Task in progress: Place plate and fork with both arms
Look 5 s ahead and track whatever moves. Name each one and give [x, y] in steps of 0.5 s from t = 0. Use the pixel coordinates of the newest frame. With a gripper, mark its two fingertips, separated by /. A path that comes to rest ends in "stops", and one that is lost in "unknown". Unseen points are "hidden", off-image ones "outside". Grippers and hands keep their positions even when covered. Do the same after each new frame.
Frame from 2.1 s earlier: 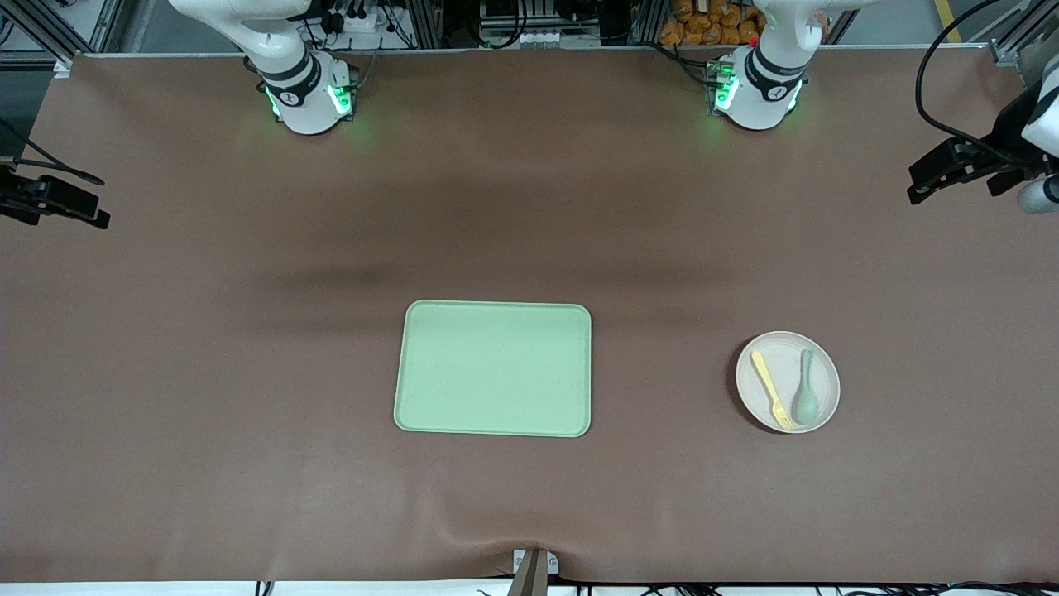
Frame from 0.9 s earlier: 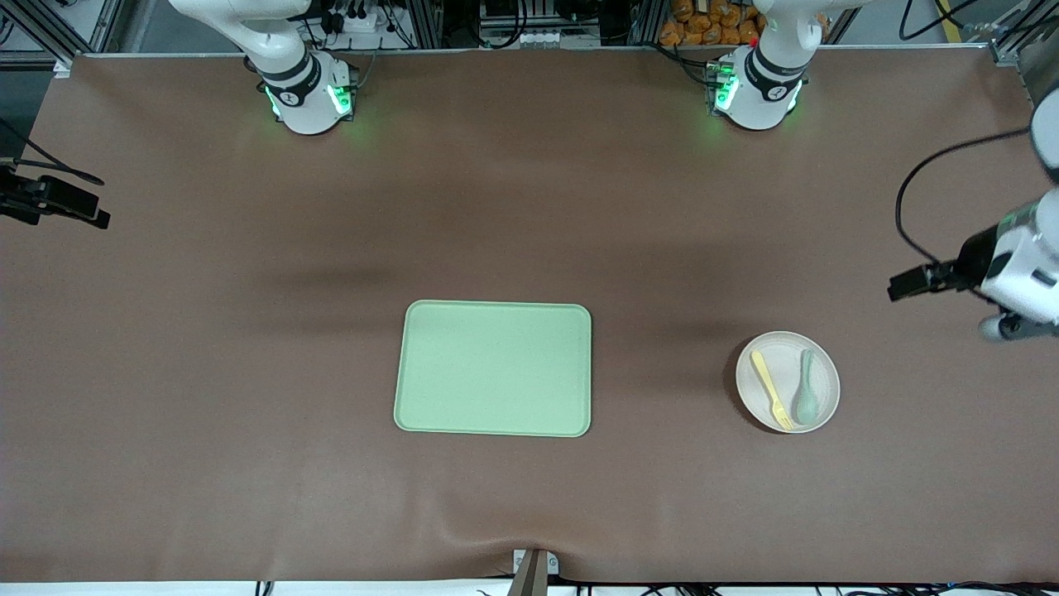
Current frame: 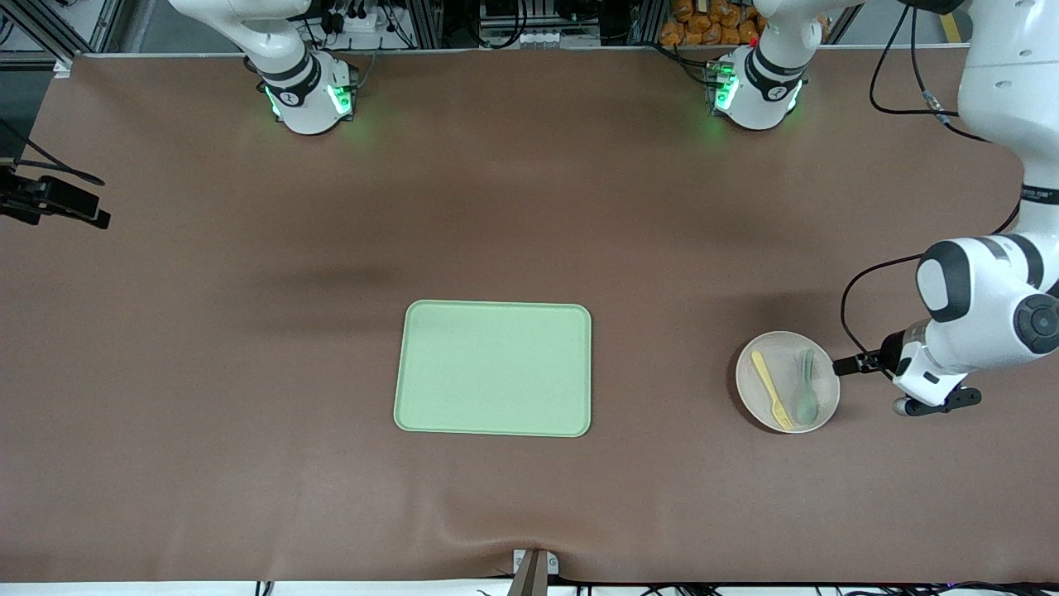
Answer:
round beige plate: [788, 382] [788, 383] [788, 384] [788, 384] [765, 389] [734, 392] [666, 381] [584, 363] [541, 365] [532, 367] [528, 368]
yellow plastic fork: [771, 391] [771, 391] [771, 392] [771, 392] [749, 398] [717, 402] [650, 390] [568, 372] [528, 373] [518, 376] [515, 376]
green plastic spoon: [806, 387] [806, 388] [806, 389] [806, 389] [785, 393] [755, 396] [688, 385] [605, 368] [564, 370] [553, 374] [549, 372]
robot's left gripper: [837, 371]/[879, 362] [819, 376]/[853, 370] [819, 376]/[841, 371] [826, 376]/[830, 375] [808, 378]/[810, 377] [780, 380]/[782, 379] [709, 373]/[711, 372] [618, 347]/[620, 346] [584, 356]/[586, 355] [574, 358]/[576, 358] [565, 359]/[576, 358]

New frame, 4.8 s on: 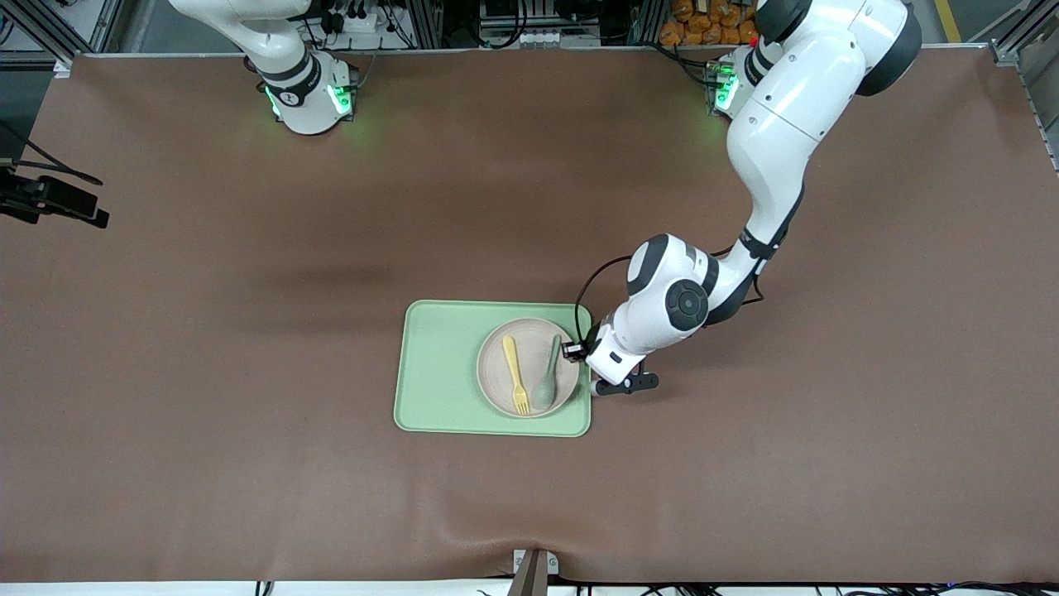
robot's left gripper: [570, 357]/[572, 357] [563, 371]/[591, 368] [658, 378]/[709, 373] [839, 310]/[904, 299] [907, 235]/[978, 225] [919, 215]/[989, 207] stops
robot's right gripper: [40, 217]/[104, 221] [50, 224]/[113, 228] [125, 271]/[186, 268] [278, 296]/[336, 276] [389, 343]/[436, 320] [471, 360]/[511, 334] [476, 365]/[514, 338] [485, 368]/[521, 342] [492, 366]/[527, 340] stops

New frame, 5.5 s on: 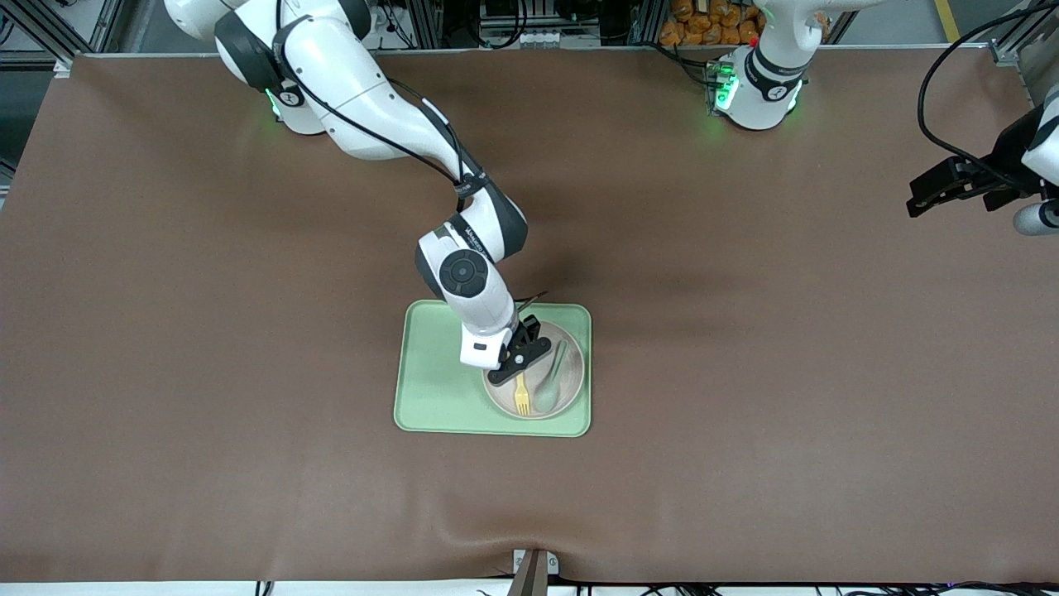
yellow plastic fork: [520, 376] [529, 374] [529, 374] [527, 377] [493, 375] [458, 373] [426, 371] [437, 370] stops
robot's right gripper: [507, 363]/[525, 351] [514, 359]/[519, 356] [516, 362]/[521, 359] [516, 366]/[521, 364] [482, 371]/[487, 370] [435, 361]/[440, 361] [429, 348]/[434, 348] [441, 345]/[446, 346] [446, 346]/[451, 346] [437, 343]/[458, 346] [421, 344]/[463, 349]

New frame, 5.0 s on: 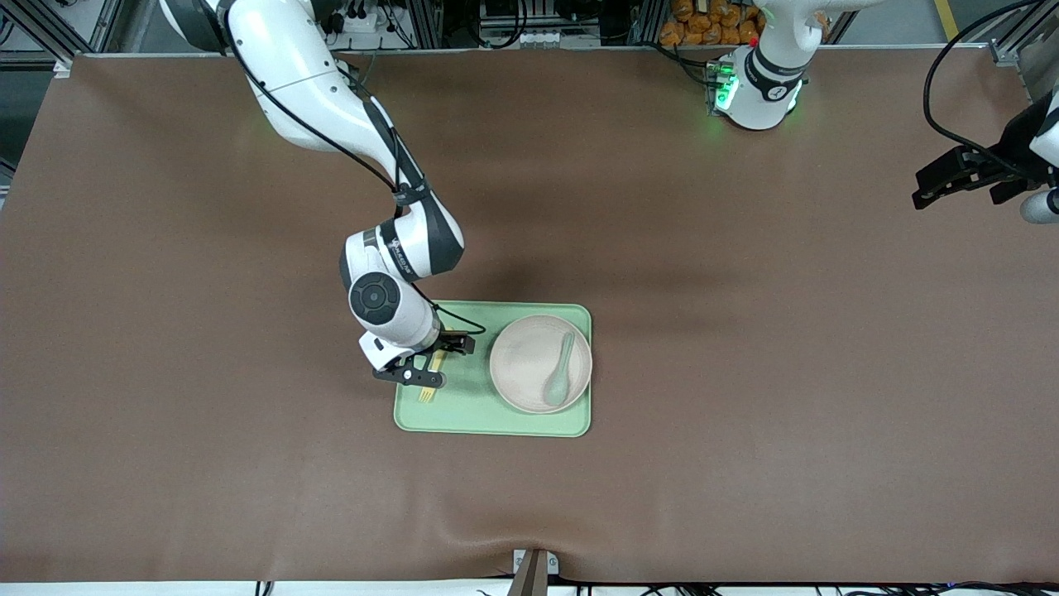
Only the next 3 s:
robot's right gripper: [420, 344]/[462, 350] [382, 340]/[426, 346] [243, 325]/[292, 328] [128, 266]/[185, 266] [114, 218]/[175, 219] [86, 204]/[152, 206] [77, 206]/[142, 211]

